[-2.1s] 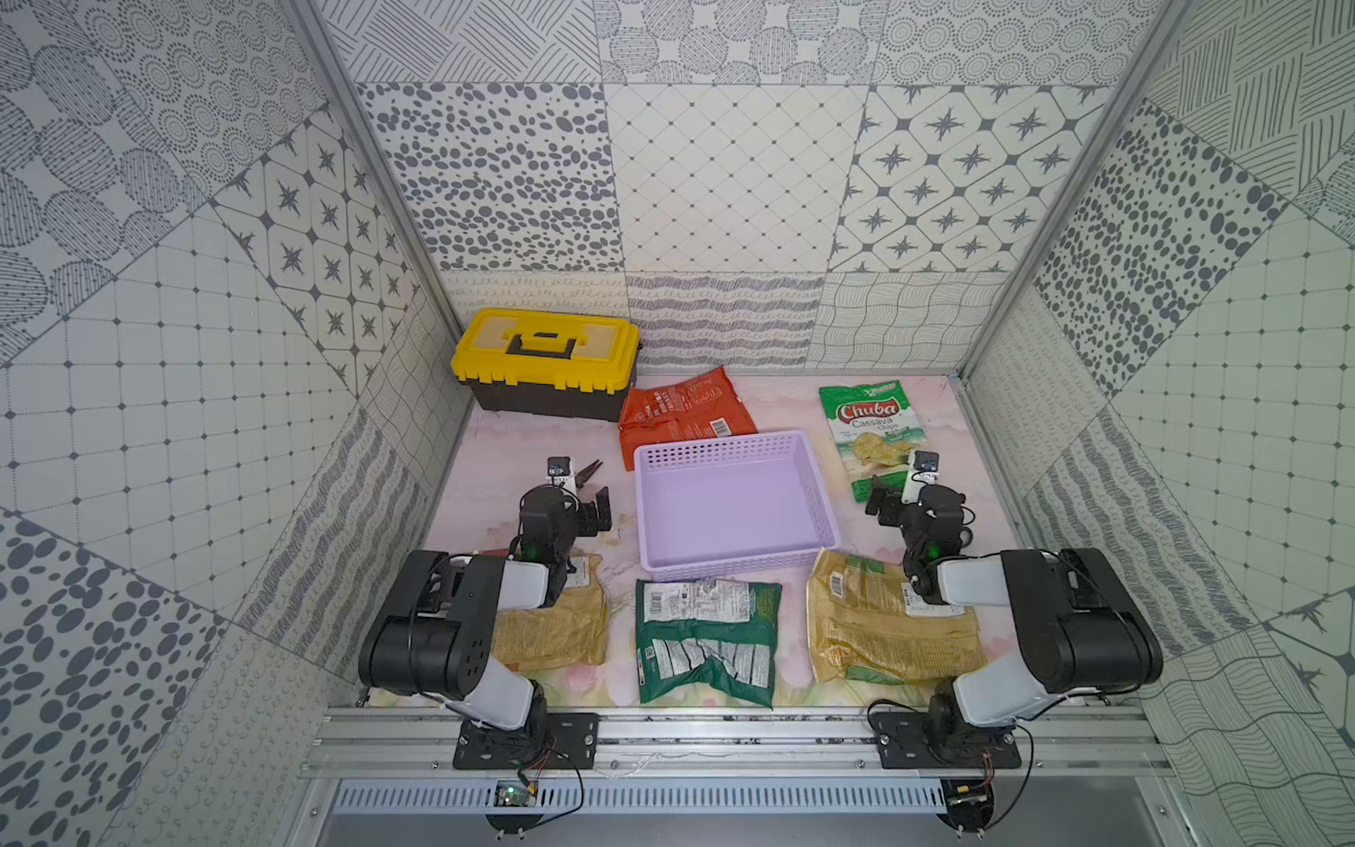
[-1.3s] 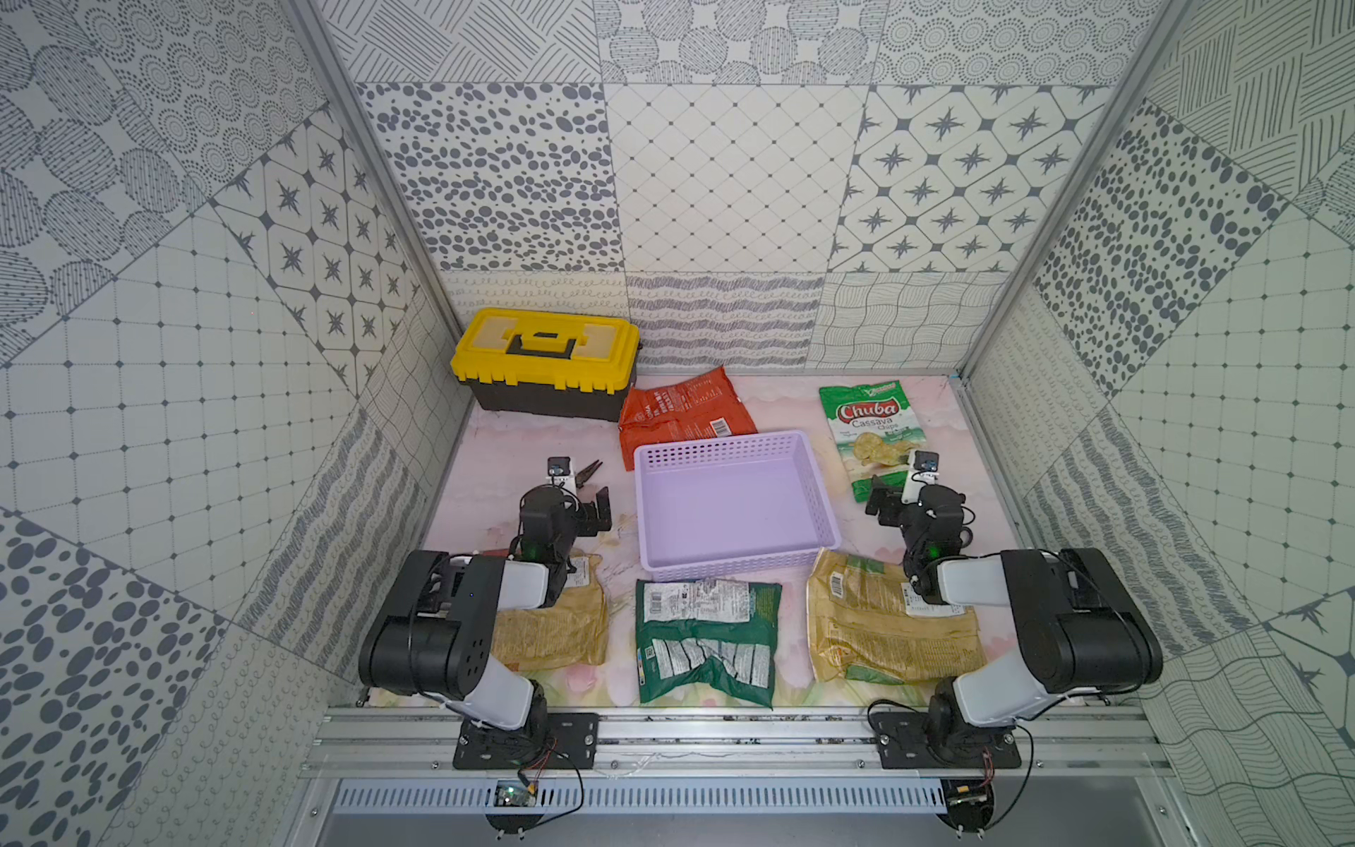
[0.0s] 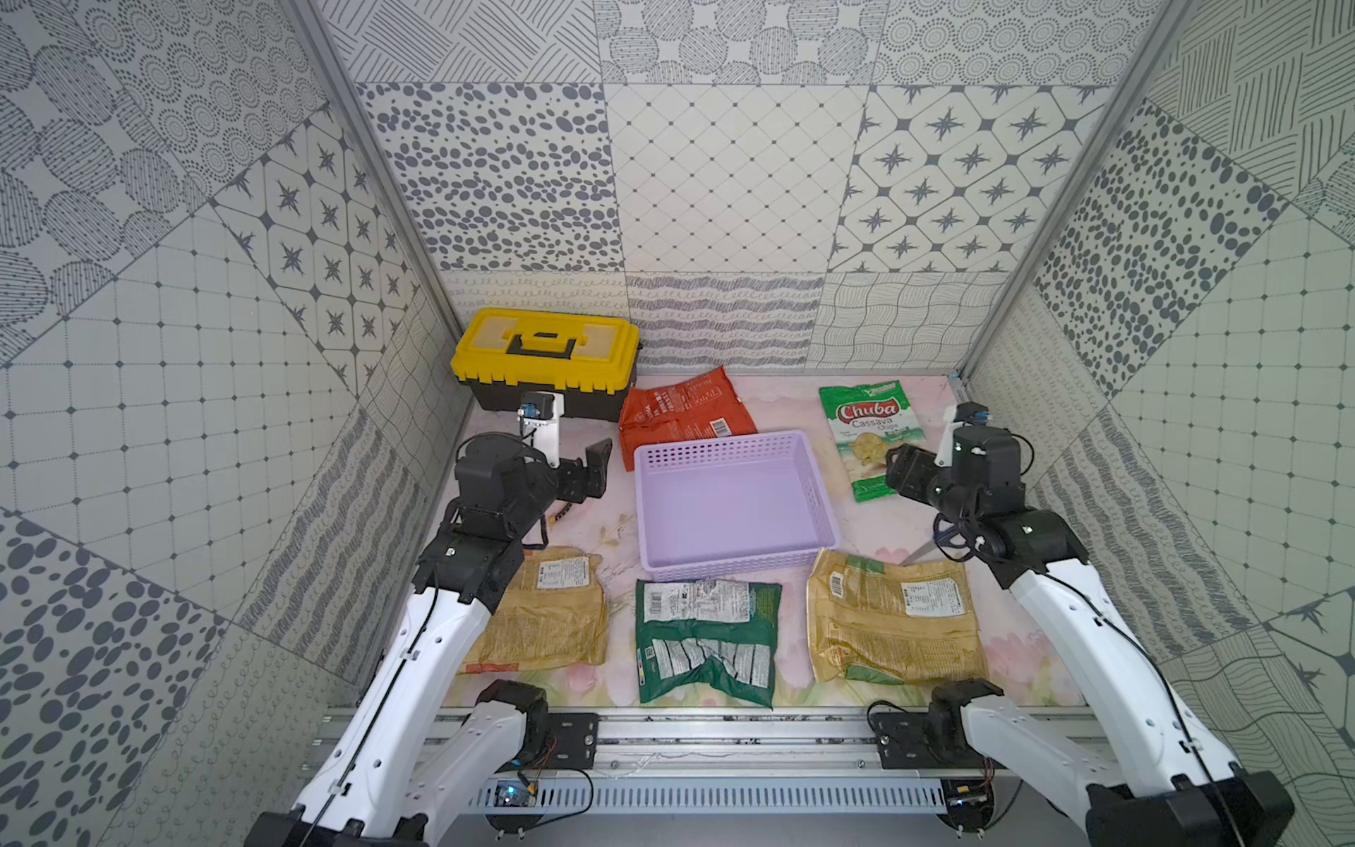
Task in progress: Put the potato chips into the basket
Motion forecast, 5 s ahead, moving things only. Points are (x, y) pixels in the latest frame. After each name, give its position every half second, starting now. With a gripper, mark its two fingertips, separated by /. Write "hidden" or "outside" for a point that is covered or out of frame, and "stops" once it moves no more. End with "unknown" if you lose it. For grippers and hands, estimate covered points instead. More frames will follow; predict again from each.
dark green chip bag: (707, 639) (707, 639) (707, 639) (707, 639) (707, 639) (720, 620) (734, 601) (726, 579) (713, 583) (724, 589) (724, 589)
robot's left gripper: (553, 434)/(607, 442) (533, 476)/(590, 478) (522, 480)/(580, 477) (524, 481)/(582, 478) (524, 482)/(583, 478) (524, 482)/(583, 478) (522, 482)/(581, 477) (518, 481)/(578, 476) stops
robot's right gripper: (886, 454)/(924, 467) (726, 538)/(752, 514) (773, 611)/(797, 606) (753, 636)/(782, 636) (762, 642)/(773, 644) (766, 621)/(767, 621) (755, 609)/(756, 609) (743, 569)/(744, 568) (742, 469)/(743, 469) (733, 512)/(766, 504) (735, 551)/(763, 533)

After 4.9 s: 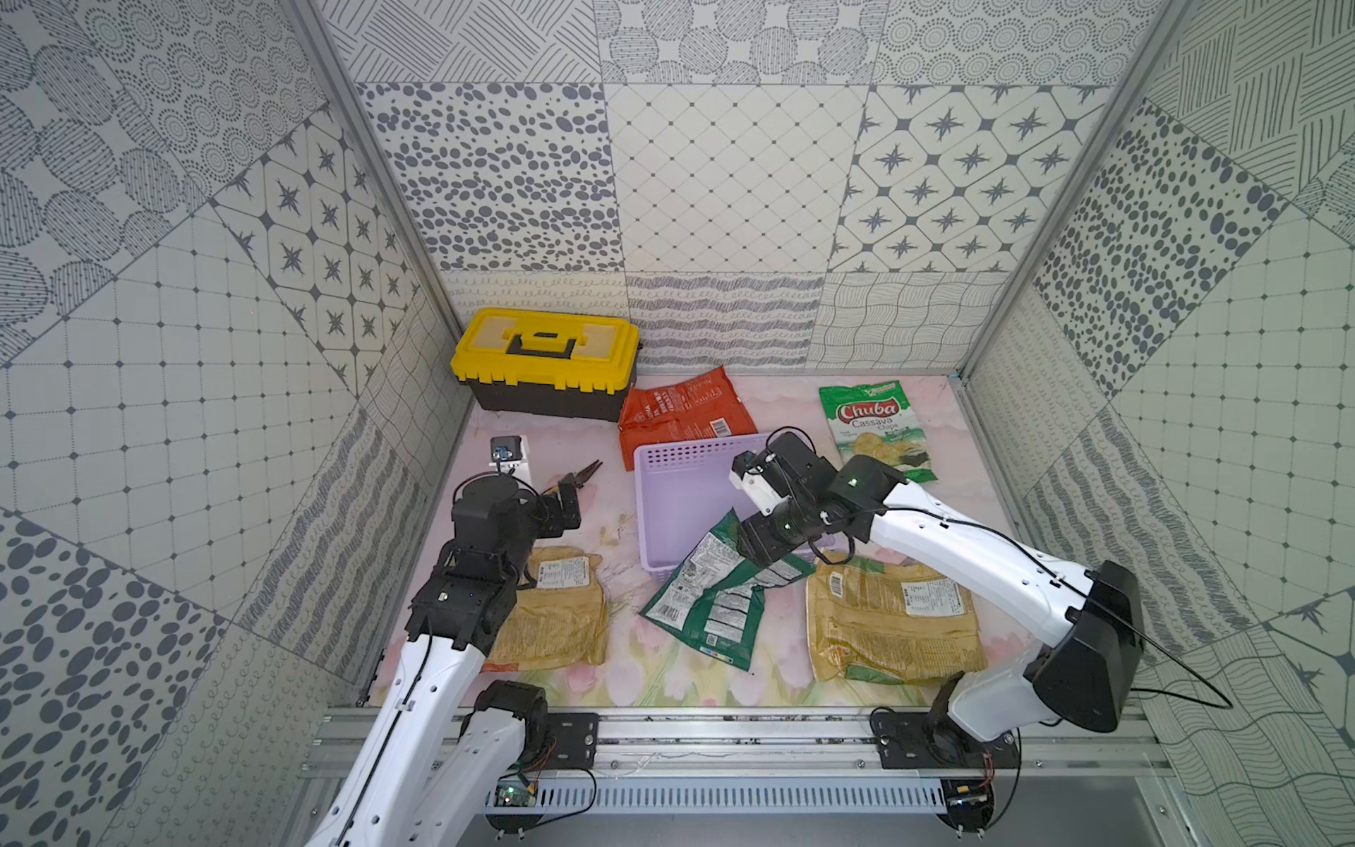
dark green chip bag: (724, 589) (724, 589) (709, 563) (730, 472) (697, 489) (716, 502) stops
robot's left gripper: (507, 482)/(569, 477) (507, 484)/(569, 479) (506, 485)/(568, 481) (501, 486)/(564, 481) (500, 486)/(563, 482) (499, 487)/(563, 482) (499, 488)/(562, 484) (498, 488)/(561, 484) (505, 488)/(567, 485) (639, 494)/(685, 506) (749, 595)/(796, 612)
robot's right gripper: (739, 550)/(768, 532) (742, 548)/(743, 548) (739, 532)/(741, 531) (735, 447)/(736, 448) (705, 462)/(706, 463) (754, 485)/(758, 488) (768, 467)/(802, 467) (716, 514)/(754, 509) (712, 505)/(748, 496) (831, 437)/(868, 455) (866, 428)/(904, 448)

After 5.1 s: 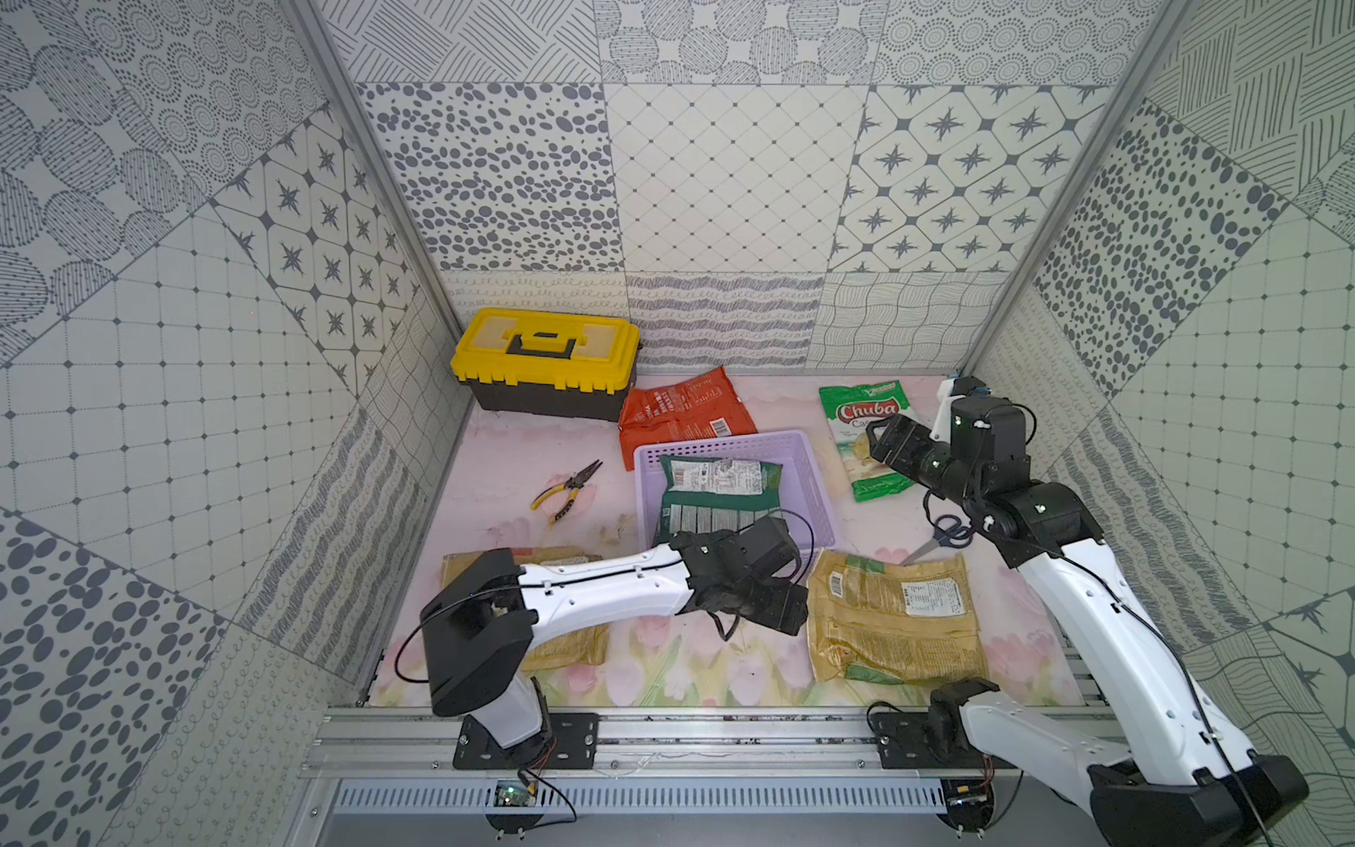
gold chip bag: (891, 618) (898, 620) (925, 628) (929, 622) (927, 591) (937, 554) (950, 517) (897, 483) (831, 474) (773, 468) (755, 481)
robot's left gripper: (759, 603)/(806, 618) (812, 621)/(861, 635) (845, 634)/(880, 642) (868, 632)/(870, 633) (900, 605)/(901, 605) (957, 557)/(959, 557) (967, 517)/(969, 517) (912, 470)/(914, 470) (828, 459)/(829, 458) (733, 484)/(734, 483) (702, 504)/(703, 504)
robot's right gripper: (869, 426)/(907, 447) (874, 431)/(915, 451) (870, 427)/(909, 448) (879, 425)/(919, 446) (926, 397)/(976, 420) (941, 388)/(994, 412) (947, 382)/(1000, 407) (958, 371)/(1004, 401) (949, 365)/(994, 396) (941, 382)/(981, 413) (933, 385)/(969, 416)

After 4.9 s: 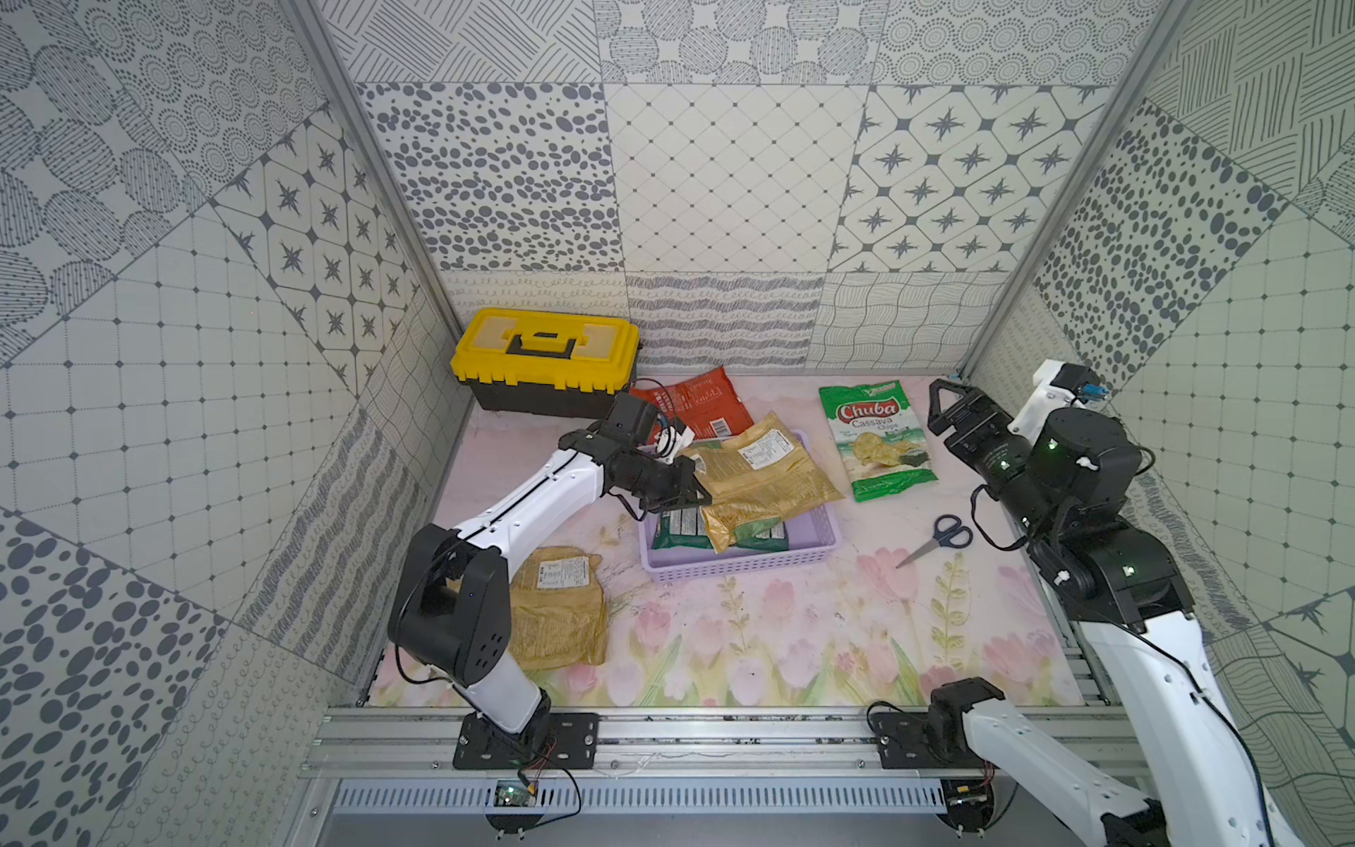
gold chip bag: (758, 479) (747, 489) (724, 500) stops
robot's left gripper: (710, 501)/(711, 501) (686, 512)/(687, 511) (664, 513)/(671, 513) (632, 489)/(657, 492) (598, 466)/(627, 469) (588, 459)/(618, 462) (587, 459)/(617, 462) (590, 460)/(620, 462) (618, 462)/(645, 466) (623, 465)/(650, 469) (631, 465)/(659, 471)
robot's right gripper: (935, 383)/(971, 413) (923, 392)/(958, 422) (893, 397)/(929, 425) (734, 452)/(783, 458) (683, 522)/(731, 511) (684, 520)/(732, 510) (693, 517)/(740, 505) (708, 493)/(757, 488) (863, 403)/(900, 425) (894, 412)/(928, 427) (919, 444)/(930, 449)

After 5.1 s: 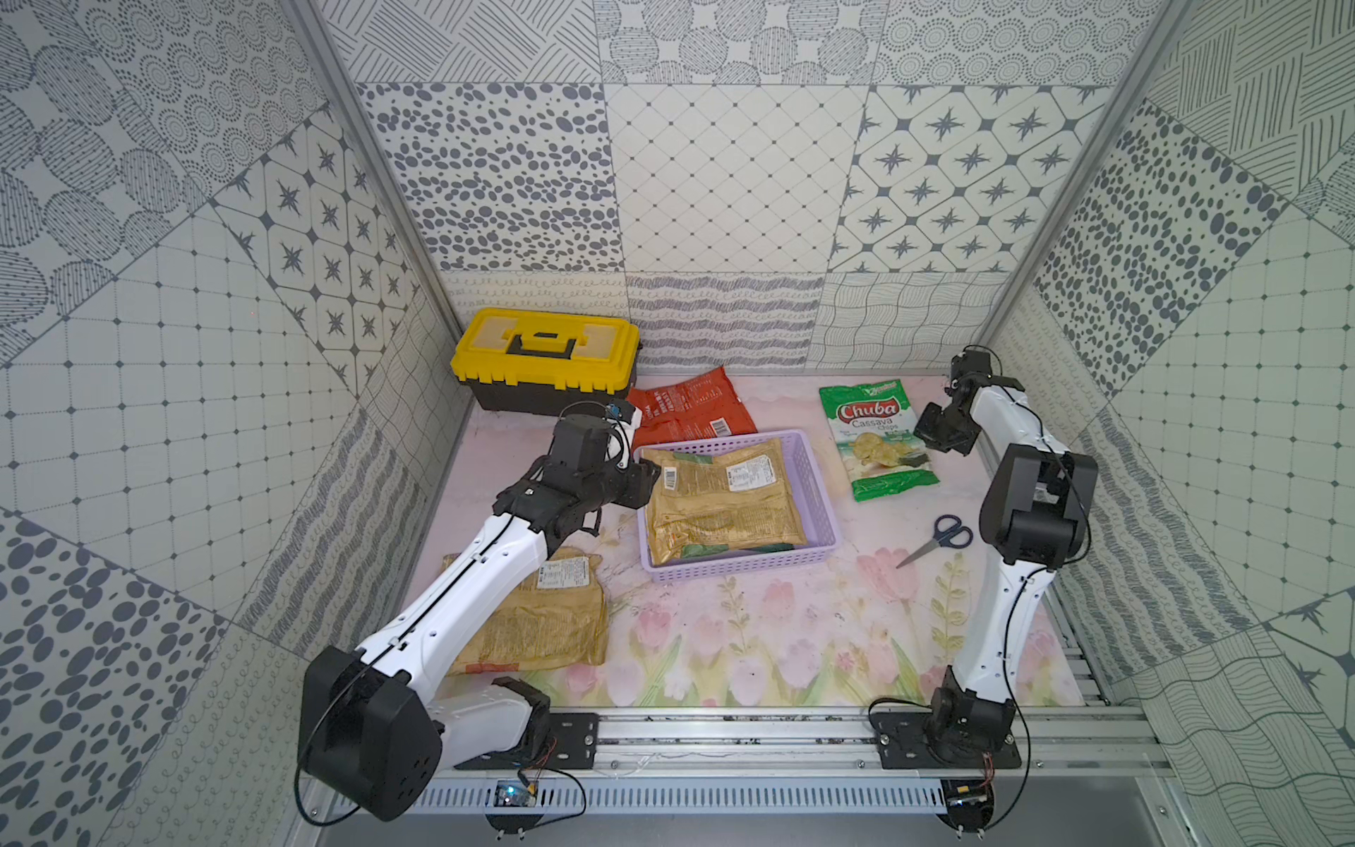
green Chuba chip bag: (877, 438) (877, 438) (882, 436) (897, 428) (838, 414) (749, 475) (724, 503) (729, 507) stops
robot's left gripper: (631, 464)/(659, 470) (634, 463)/(662, 470) (634, 464)/(663, 473) (630, 464)/(660, 473) (621, 462)/(651, 471) (592, 458)/(625, 464) (574, 454)/(608, 458) (568, 454)/(603, 458) (566, 454)/(600, 458) (565, 454)/(599, 457) (547, 463)/(586, 458)
robot's right gripper: (928, 443)/(929, 443) (932, 403)/(959, 421) (921, 449)/(922, 450) (929, 404)/(931, 405) (873, 384)/(875, 384) (788, 436)/(790, 435) (741, 479)/(743, 477) (760, 456)/(766, 449) (727, 479)/(769, 459) (711, 492)/(759, 495) (683, 493)/(731, 491)

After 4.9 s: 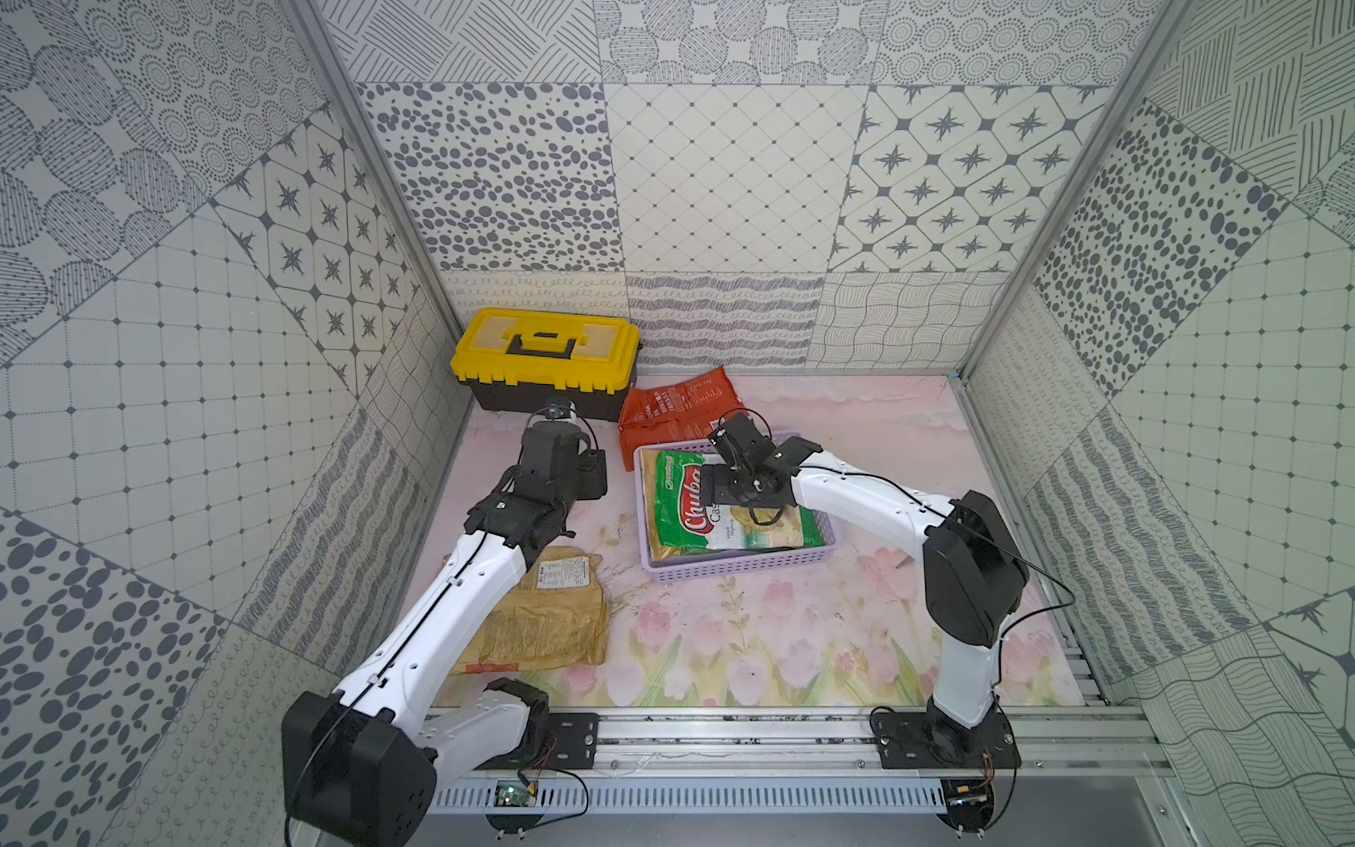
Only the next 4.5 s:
gold chip bag: (521, 612) (521, 612) (521, 612) (523, 610) (523, 592) (570, 542) (626, 524) (713, 510) (740, 500) (753, 498)
robot's left gripper: (557, 459)/(598, 457) (510, 489)/(548, 474) (480, 492)/(520, 474) (473, 497)/(512, 477) stops
robot's right gripper: (702, 491)/(751, 493) (576, 571)/(610, 558) (570, 606)/(603, 593) (587, 592)/(593, 590) (567, 567)/(568, 566) (570, 518)/(571, 517) (661, 464)/(662, 463) (773, 489)/(775, 488) (776, 471)/(778, 470) (799, 466)/(800, 465)

